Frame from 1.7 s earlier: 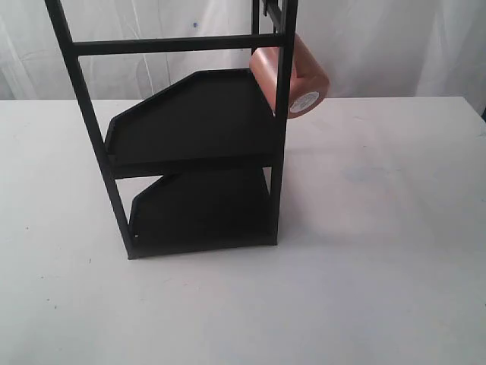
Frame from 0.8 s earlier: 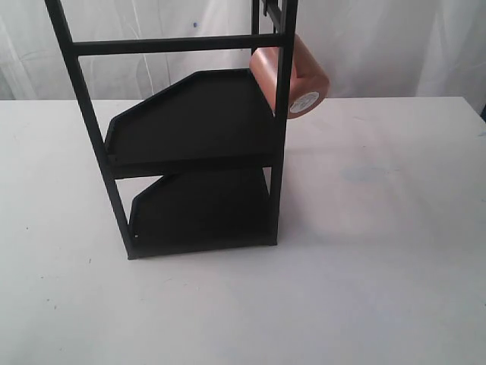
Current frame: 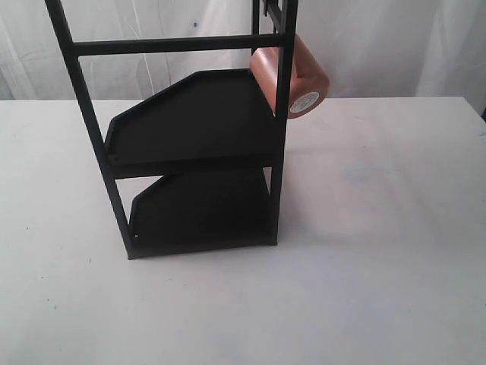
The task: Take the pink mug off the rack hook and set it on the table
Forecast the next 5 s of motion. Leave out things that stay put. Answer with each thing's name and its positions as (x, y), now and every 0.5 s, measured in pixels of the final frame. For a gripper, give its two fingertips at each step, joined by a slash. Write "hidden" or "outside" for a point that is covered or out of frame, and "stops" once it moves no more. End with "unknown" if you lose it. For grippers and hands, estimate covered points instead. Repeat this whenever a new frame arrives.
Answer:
pink mug: (289, 74) (289, 74) (289, 74) (289, 74) (289, 74) (289, 74) (289, 74) (289, 74) (293, 76) (298, 76) (304, 66)
robot's right gripper: outside outside outside outside (370, 41)/(370, 41) (319, 27)/(333, 33) (310, 15)/(321, 20) (302, 32)/(312, 37) (271, 55)/(281, 58) (276, 61)/(278, 61) (279, 49)/(281, 49)

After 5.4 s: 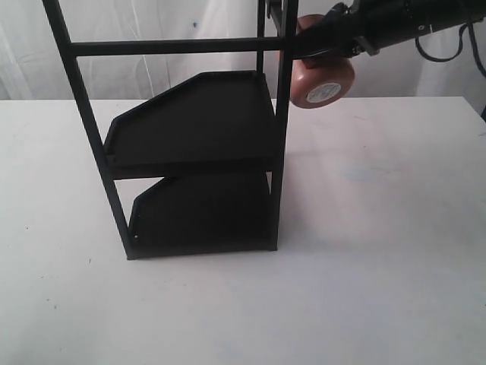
pink mug: (316, 62) (363, 56) (411, 131) (458, 180) (469, 200) (484, 199) (426, 199) (365, 199) (340, 197) (331, 205) (332, 211)
robot's right gripper: (287, 52)/(290, 51) (324, 33)/(327, 31) (359, 141)/(363, 139) (418, 200)/(424, 193) (421, 213)/(428, 207) (469, 203)/(478, 198) (390, 163)/(396, 161) (326, 195)/(331, 192) (302, 209)/(306, 205) (299, 226)/(303, 222) (293, 228)/(301, 220)

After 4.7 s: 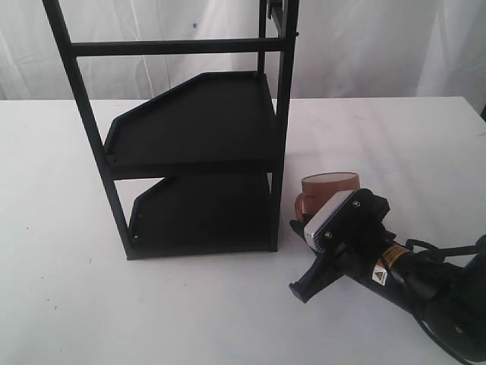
robot's right gripper: (296, 224)/(300, 220) (291, 231)/(303, 217) (288, 233)/(304, 217) (288, 235)/(306, 221) (393, 184)/(393, 184) (393, 245)/(394, 244) outside outside outside outside outside

